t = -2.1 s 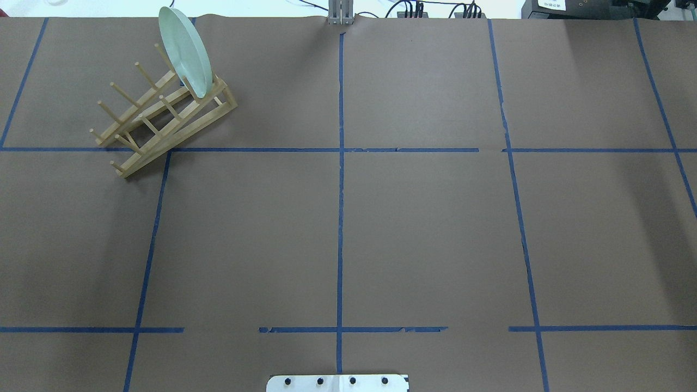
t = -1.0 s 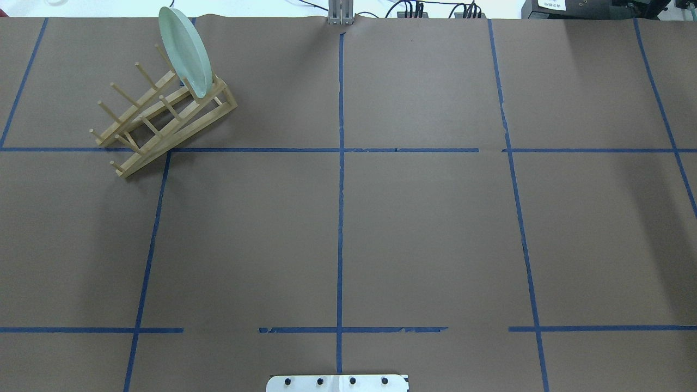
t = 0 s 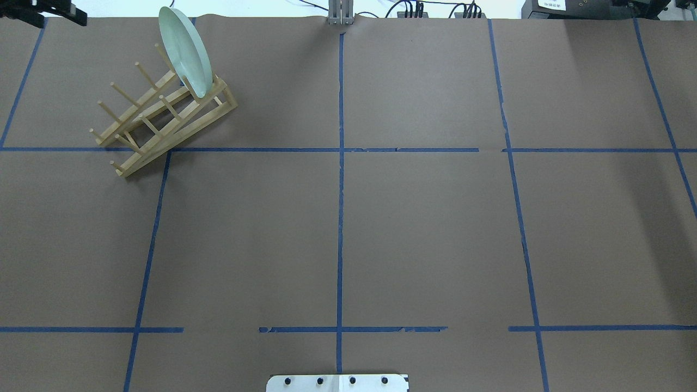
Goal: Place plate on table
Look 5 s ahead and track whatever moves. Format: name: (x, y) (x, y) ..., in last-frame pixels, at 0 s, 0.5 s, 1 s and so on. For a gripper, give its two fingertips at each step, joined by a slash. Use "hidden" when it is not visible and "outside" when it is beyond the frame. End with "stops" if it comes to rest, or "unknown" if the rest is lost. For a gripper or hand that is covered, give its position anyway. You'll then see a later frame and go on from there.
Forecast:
pale green plate: (185, 52) (185, 52) (185, 52) (185, 52) (186, 52) (188, 50) (178, 30) (148, 8) (124, 2) (175, 25) (215, 86)
robot's left gripper: (53, 28)/(92, 24) (121, 42)/(151, 19) (158, 41)/(180, 7) (177, 53)/(196, 21) (189, 49)/(200, 31) (193, 41)/(196, 36) (175, 14)/(177, 10) outside outside outside (228, 73)/(232, 71)

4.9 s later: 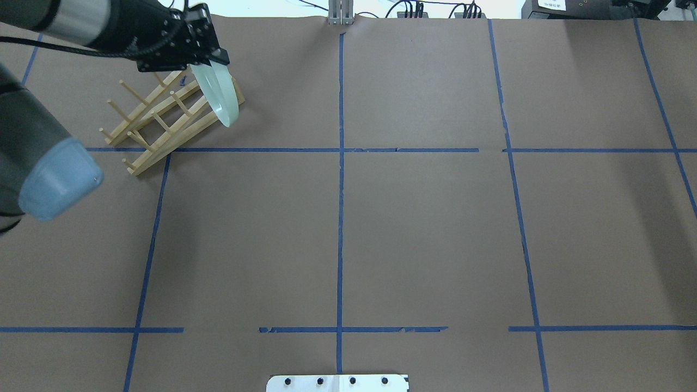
pale green plate: (212, 79) (231, 136) (231, 156) (230, 179) (231, 200) (235, 203) stops
robot's left gripper: (221, 62)/(226, 60) (254, 143)/(259, 143) (257, 187)/(262, 189) (249, 211)/(253, 214) (246, 229)/(250, 232) (250, 227)/(277, 239) (260, 217)/(306, 222) (205, 129)/(254, 129) (38, 78)/(86, 87) outside outside

